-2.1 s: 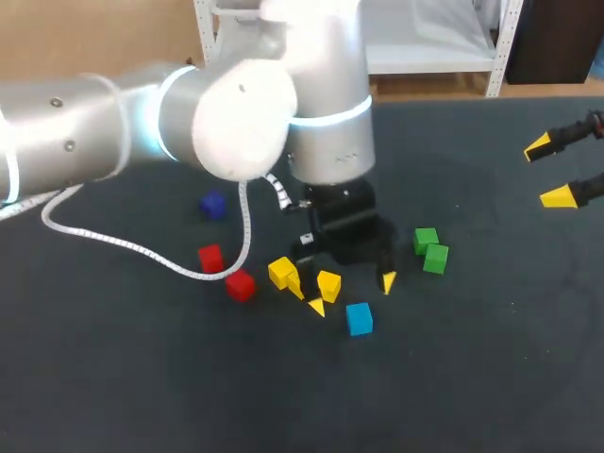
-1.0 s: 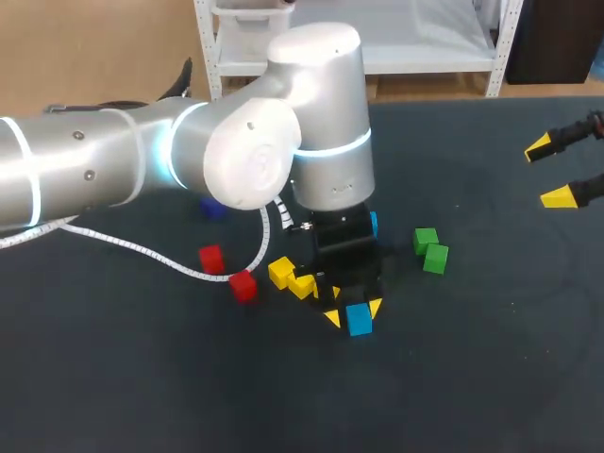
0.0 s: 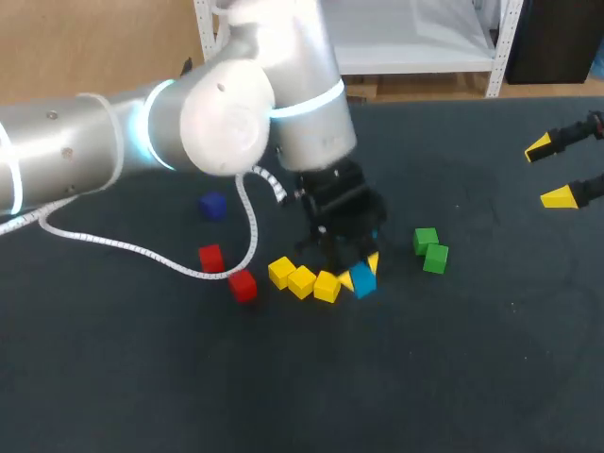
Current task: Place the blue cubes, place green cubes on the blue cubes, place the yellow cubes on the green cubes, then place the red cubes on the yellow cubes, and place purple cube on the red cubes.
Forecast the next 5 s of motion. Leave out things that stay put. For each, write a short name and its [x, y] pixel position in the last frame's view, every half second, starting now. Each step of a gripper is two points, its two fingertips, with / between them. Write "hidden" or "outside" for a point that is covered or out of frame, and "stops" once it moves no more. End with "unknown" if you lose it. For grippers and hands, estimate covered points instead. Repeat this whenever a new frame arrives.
blue cube: [362, 280] [342, 251] [321, 222] [311, 213] [307, 217] [305, 221] [309, 224] stops
robot's left gripper: [370, 275]/[354, 286] [340, 217]/[331, 231] [307, 200]/[307, 215] [308, 213]/[312, 227] [305, 214]/[306, 228] [303, 215]/[304, 230] [307, 217]/[307, 231] stops

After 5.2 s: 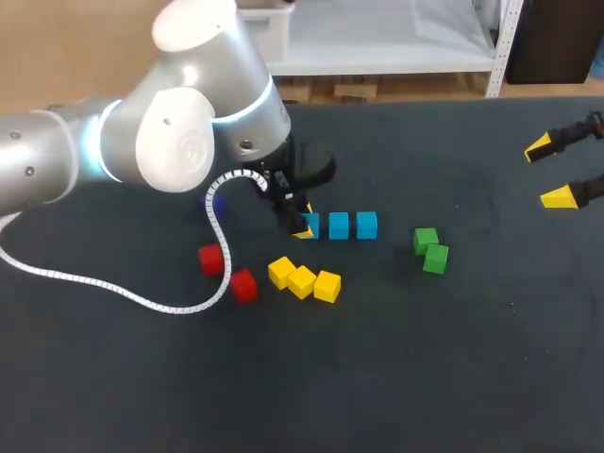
green cube: [436, 259] [436, 259] [436, 259] [436, 259] [436, 259] [436, 259] [436, 259] [436, 259] [434, 258] [430, 258] [423, 257]
robot's left gripper: [308, 219]/[308, 234] [306, 200]/[308, 239] [282, 181]/[288, 222] [254, 159]/[262, 202] [221, 158]/[220, 203] [210, 145]/[202, 190] stops
robot's right gripper: [541, 200]/[527, 158] [541, 200]/[527, 158] [541, 200]/[527, 158] [541, 200]/[527, 158] [541, 200]/[527, 158] [545, 200]/[530, 156] [512, 221]/[491, 172] [466, 217]/[454, 172] [458, 236]/[447, 192] [443, 252]/[430, 207] [433, 256]/[421, 212]

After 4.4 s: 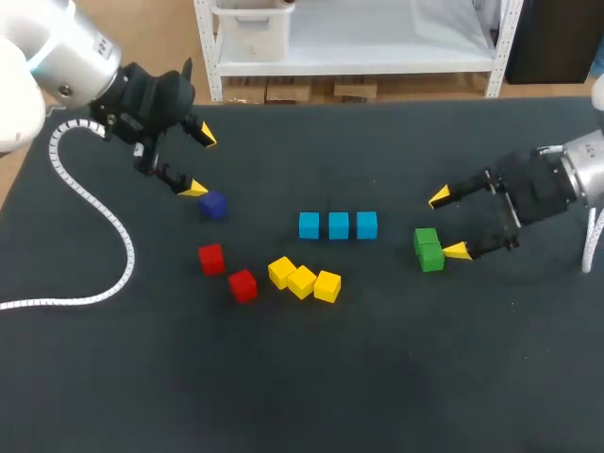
green cube: [426, 241] [426, 241] [426, 241] [427, 234] [430, 223] [418, 209] [379, 206] [360, 209] [357, 209] stops
green cube: [431, 258] [425, 257] [418, 257] stops
robot's right gripper: [444, 251]/[432, 206] [437, 256]/[424, 212] [428, 254]/[418, 218] [426, 247]/[421, 227] [431, 242]/[427, 227] [424, 212]/[422, 198] [376, 215]/[374, 200] [359, 217]/[357, 203] stops

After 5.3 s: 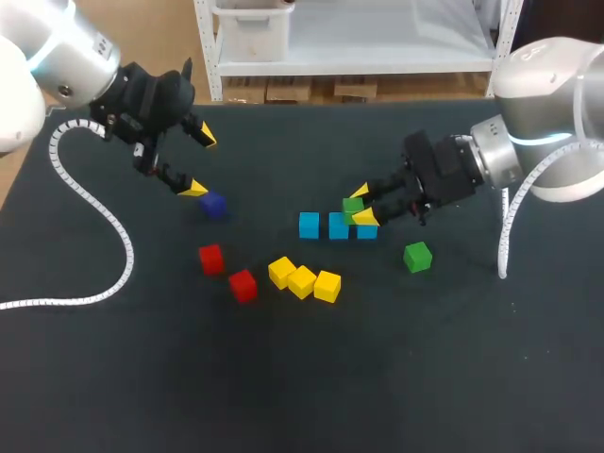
green cube: [417, 258] [417, 258] [417, 258] [417, 258] [417, 258] [417, 258] [417, 258] [417, 258] [418, 260] [408, 271] [374, 303]
robot's right gripper: [355, 218]/[352, 204] [355, 219]/[353, 205] [355, 218]/[353, 205] [356, 221]/[353, 203] [374, 214]/[370, 176] [461, 240]/[438, 200] [455, 258]/[425, 218] [441, 274]/[411, 235] [426, 270]/[412, 250] [417, 273]/[407, 259] [378, 315]/[368, 299]

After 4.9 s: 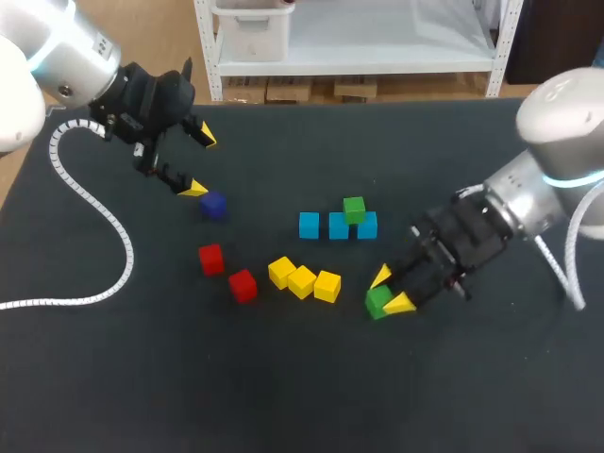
green cube: [380, 302] [350, 309] [325, 314] stops
yellow cube: [327, 286] [326, 285] [324, 282] [324, 269] stops
robot's left gripper: [211, 145]/[202, 190] [211, 145]/[202, 190] [211, 145]/[202, 190] [211, 145]/[202, 190] [211, 145]/[202, 190] [211, 145]/[202, 190] [212, 146]/[204, 191] [251, 183]/[233, 233] [293, 227]/[252, 275] [325, 253]/[271, 283] [344, 285]/[289, 305]
robot's right gripper: [385, 307]/[376, 291] [354, 327]/[345, 310] [327, 320]/[318, 303] [347, 323]/[324, 279] [416, 291]/[398, 243] [495, 255]/[478, 207] [517, 245]/[498, 201] stops

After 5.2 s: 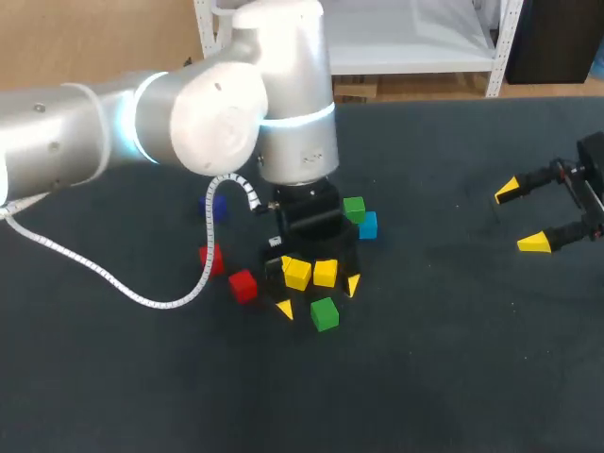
green cube: [325, 314] [325, 314] [325, 314] [323, 293] [312, 260] [294, 220] [281, 187] [296, 194] [310, 201] [325, 209] [325, 211]
robot's left gripper: [349, 294]/[294, 314] [350, 298]/[297, 319] [336, 305]/[310, 315] [330, 297]/[313, 305] [296, 229]/[284, 242] [274, 188]/[269, 202] [276, 179]/[272, 192] [305, 181]/[302, 194] [318, 191]/[317, 204] [319, 202]/[318, 215] [319, 205]/[318, 218]

